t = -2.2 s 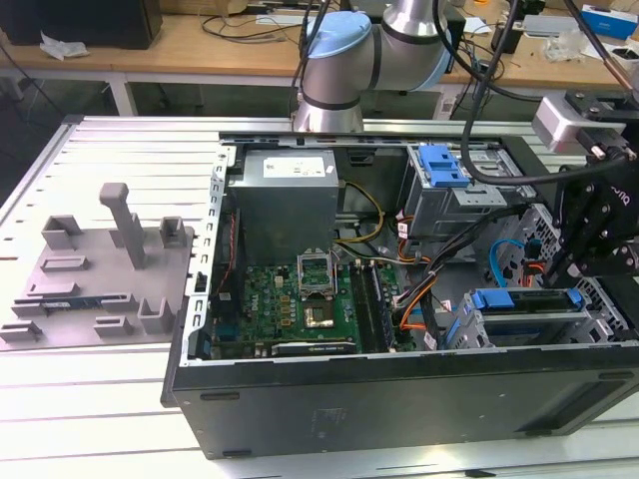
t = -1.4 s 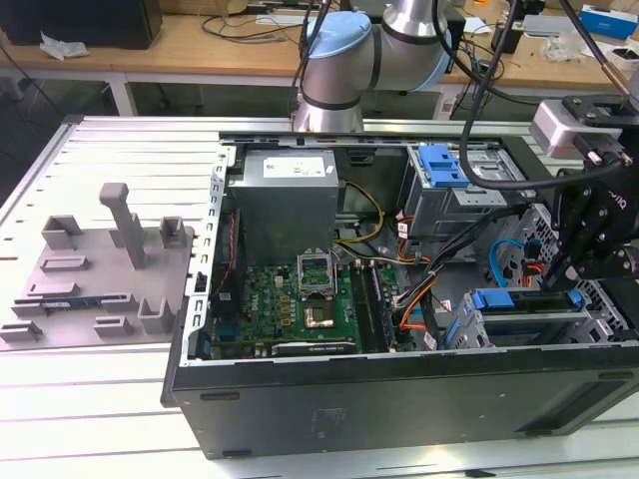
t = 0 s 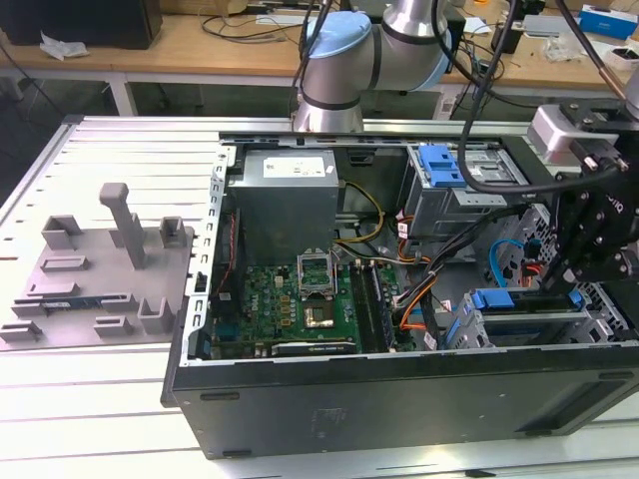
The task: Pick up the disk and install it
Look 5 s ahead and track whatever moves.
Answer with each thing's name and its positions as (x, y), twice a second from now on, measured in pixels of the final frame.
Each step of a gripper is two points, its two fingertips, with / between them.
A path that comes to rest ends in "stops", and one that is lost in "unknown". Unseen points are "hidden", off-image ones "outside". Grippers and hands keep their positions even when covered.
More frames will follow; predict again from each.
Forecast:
gripper: (556, 278)/(559, 283) (555, 279)/(558, 285) (554, 281)/(557, 286) (553, 283)/(556, 289) (553, 280)/(558, 288) (565, 260)/(572, 272) (565, 260)/(572, 271) (565, 260)/(572, 271) (565, 260)/(572, 271) (564, 244)/(572, 254) (554, 234)/(562, 242)

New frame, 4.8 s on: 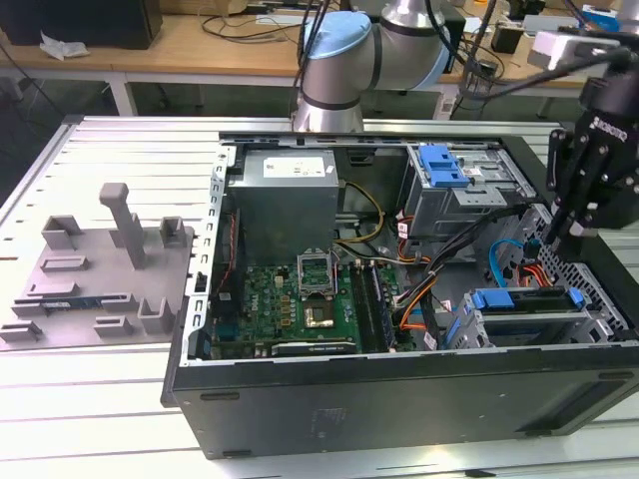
gripper: (558, 240)/(566, 249) (548, 231)/(557, 239) (537, 228)/(545, 234) (528, 232)/(536, 238) (531, 235)/(539, 241) (532, 233)/(540, 239) (531, 234)/(539, 240) (532, 235)/(540, 241) (531, 236)/(539, 242) (529, 237)/(537, 243) (530, 238)/(533, 240)

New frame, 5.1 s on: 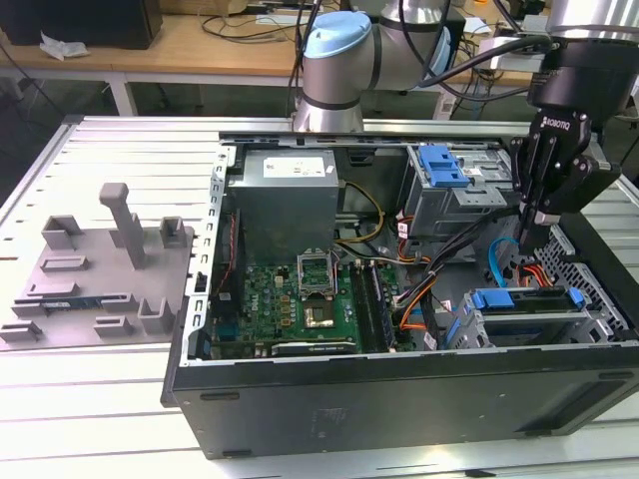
gripper: (530, 238)/(533, 240) (530, 238)/(533, 240) (536, 240)/(539, 243) (528, 235)/(530, 239) (524, 232)/(527, 235) (528, 237)/(531, 241) (531, 240)/(533, 244) (532, 243)/(534, 247) (534, 245)/(536, 250) (537, 255)/(539, 260) (542, 264)/(544, 269)

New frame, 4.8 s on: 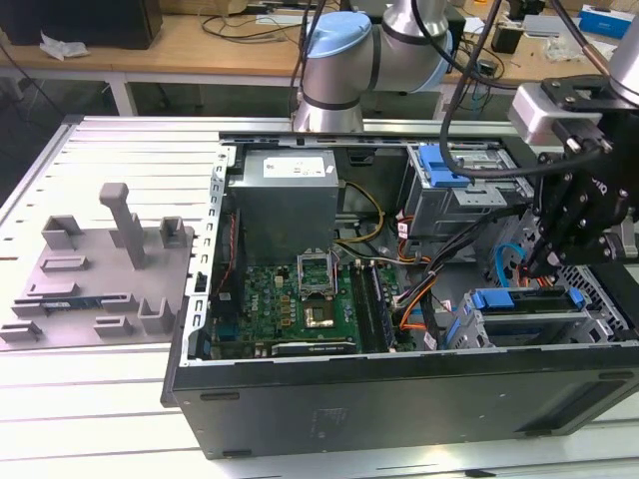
gripper: (541, 262)/(543, 267) (542, 267)/(545, 272) (542, 269)/(545, 274) (542, 269)/(545, 274) (542, 269)/(545, 274) (543, 269)/(546, 275) (540, 272)/(543, 277) stops

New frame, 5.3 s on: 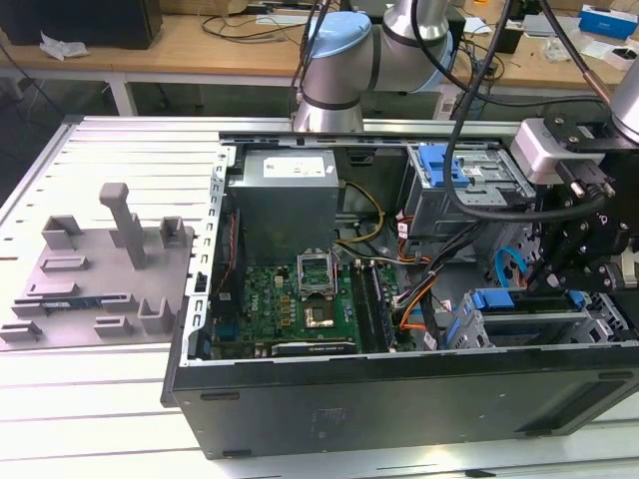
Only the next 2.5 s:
gripper: (540, 279)/(542, 284) (538, 281)/(541, 286) (535, 286)/(538, 291) (543, 267)/(549, 278) (558, 247)/(561, 252) (559, 248)/(560, 248)

